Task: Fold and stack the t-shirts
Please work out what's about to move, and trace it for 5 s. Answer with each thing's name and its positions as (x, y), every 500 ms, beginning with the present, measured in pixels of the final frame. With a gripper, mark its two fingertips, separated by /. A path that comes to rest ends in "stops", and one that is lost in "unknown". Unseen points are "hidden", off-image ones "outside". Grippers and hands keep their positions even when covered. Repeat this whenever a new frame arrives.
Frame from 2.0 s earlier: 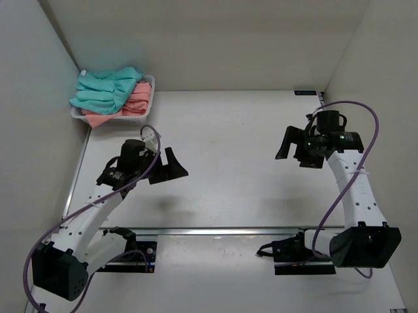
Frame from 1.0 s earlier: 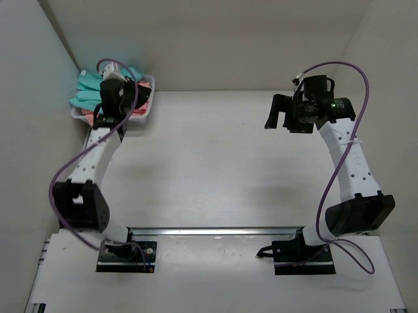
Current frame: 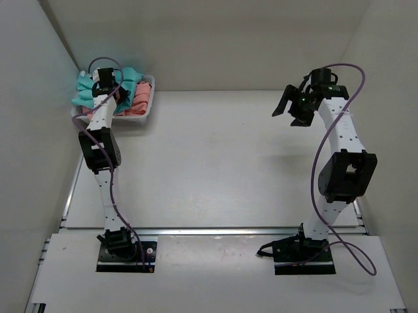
teal t-shirt: (108, 91) (142, 114) (177, 138) (186, 174) (185, 171) (185, 171) (185, 171) (187, 156) (193, 119) (167, 93) (126, 94)
robot's left gripper: (123, 95)/(124, 94) (126, 66)/(126, 66) (144, 56)/(144, 56) (185, 125)/(189, 123) (154, 148)/(160, 143) (136, 172)/(144, 166) (148, 164)/(148, 164) (156, 99)/(156, 99) (147, 55)/(147, 55) (111, 6)/(111, 6) (127, 11)/(127, 11)
robot's right gripper: (275, 115)/(290, 123) (282, 118)/(289, 121) (292, 121)/(303, 123) (256, 139)/(268, 141) (226, 165)/(237, 165) (211, 203)/(222, 197) (198, 213)/(204, 207) (214, 141)/(214, 141) (253, 93)/(253, 93) (273, 73)/(273, 73) (257, 79)/(257, 79)

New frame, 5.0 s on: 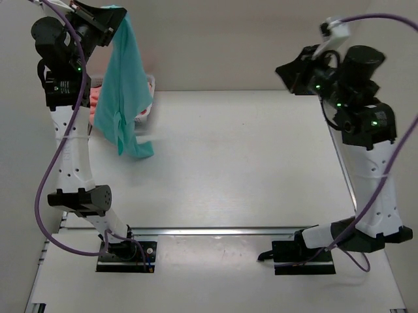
teal t-shirt: (123, 93) (155, 103) (167, 107) (175, 109) (181, 110) (267, 82) (244, 131) (219, 162) stops
robot's left gripper: (122, 8)/(122, 8) (138, 23)/(138, 23) (148, 33)/(148, 33) (156, 33)/(156, 33) (159, 37)/(159, 37) (198, 38)/(198, 38) (176, 85)/(176, 83) (167, 111)/(171, 105) (167, 202)/(174, 197) (167, 218)/(173, 214) (173, 217)/(173, 216)
robot's right gripper: (274, 69)/(274, 69) (179, 122)/(195, 113) (173, 117)/(173, 117) (206, 98)/(223, 94) (183, 116)/(183, 116) (303, 63)/(303, 63) (228, 152)/(231, 151) (234, 150)/(250, 150) (270, 175)/(287, 180) (275, 173)/(290, 178) (276, 174)/(290, 178)

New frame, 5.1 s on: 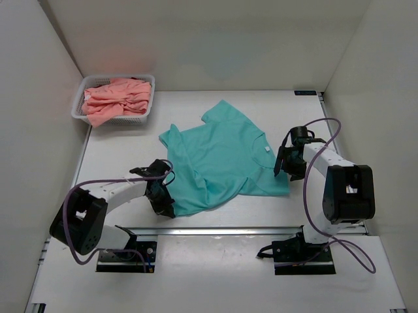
teal t-shirt: (219, 162) (219, 161) (224, 141) (227, 119) (237, 116) (233, 90) (220, 110) (217, 145) (217, 153) (219, 149) (219, 145)
robot's left gripper: (174, 216)/(174, 216) (168, 213)/(168, 213) (163, 136)/(163, 136) (143, 73)/(143, 73) (160, 65)/(160, 65) (151, 49)/(151, 49) (159, 125)/(159, 125) (158, 188)/(158, 188) (153, 199)/(153, 199) (153, 181)/(153, 181) (153, 169)/(153, 169)
robot's right gripper: (277, 175)/(289, 178) (281, 172)/(281, 172) (289, 118)/(289, 118) (344, 47)/(344, 47) (300, 44)/(300, 44) (319, 26)/(319, 26) (280, 115)/(280, 115) (275, 184)/(275, 184) (276, 192)/(276, 192) (274, 164)/(274, 164) (277, 143)/(277, 143)

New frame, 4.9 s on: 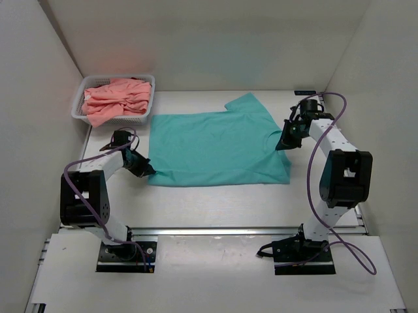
teal t-shirt: (219, 145) (219, 140) (219, 140) (219, 140) (219, 141) (219, 157) (217, 176) stops
robot's left gripper: (153, 171)/(153, 171) (152, 159)/(152, 159) (150, 156)/(155, 149) (147, 163)/(152, 157) (160, 156)/(166, 151) (155, 179)/(161, 175) (149, 206)/(155, 202) (148, 172)/(156, 166) (140, 153)/(150, 147) (139, 149)/(150, 143) (147, 144)/(152, 141)
robot's right gripper: (277, 148)/(277, 148) (277, 133)/(277, 133) (276, 131)/(280, 133) (255, 145)/(259, 145) (259, 159)/(265, 160) (258, 179)/(266, 180) (260, 200)/(268, 201) (253, 163)/(271, 166) (253, 124)/(271, 129) (254, 116)/(272, 120) (254, 119)/(272, 123)

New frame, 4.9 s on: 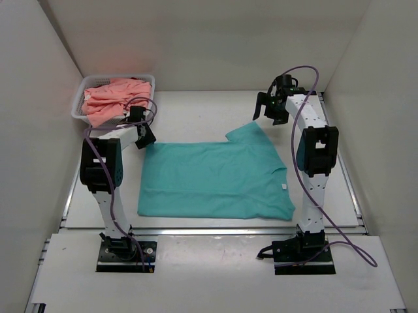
teal t-shirt: (217, 177) (217, 177) (217, 177) (217, 177) (216, 182) (216, 188) (216, 191) stops
robot's left gripper: (145, 144)/(152, 141) (151, 143)/(151, 143) (153, 144)/(153, 144) (152, 142)/(152, 142) (146, 148)/(146, 148) (146, 164)/(146, 164) (146, 173)/(146, 173) (144, 174)/(144, 174) (142, 177)/(146, 175) (137, 164)/(145, 159) (158, 163)/(163, 162)
robot's right gripper: (254, 119)/(272, 123) (253, 126)/(267, 129) (254, 134)/(254, 134) (257, 130)/(257, 130) (260, 146)/(260, 146) (267, 161)/(267, 161) (268, 174)/(268, 174) (266, 184)/(266, 184) (268, 189)/(268, 189) (265, 195)/(275, 197) (262, 191)/(269, 193)

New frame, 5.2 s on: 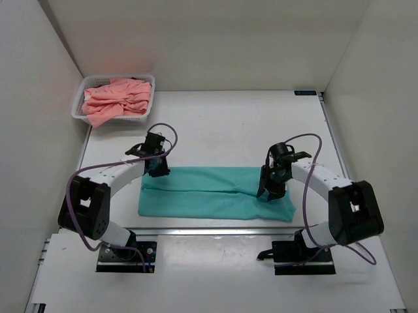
teal t-shirt: (216, 193) (210, 179) (212, 165) (219, 170) (216, 171) (210, 171) stops
robot's left gripper: (163, 173)/(167, 172) (168, 179)/(173, 178) (186, 191)/(190, 190) (202, 199)/(206, 198) (203, 201)/(208, 199) (200, 198)/(205, 195) (191, 182)/(197, 176) (170, 213)/(178, 209) (162, 218)/(171, 215) (168, 217)/(177, 214) (175, 218)/(184, 215)
robot's right gripper: (258, 196)/(266, 198) (249, 171)/(256, 174) (231, 123)/(238, 125) (228, 126)/(235, 127) (212, 131)/(220, 132) (211, 119)/(224, 120) (239, 116)/(253, 117) (232, 204)/(243, 203) (225, 218)/(237, 220) (229, 229)/(241, 232) (231, 231)/(235, 232)

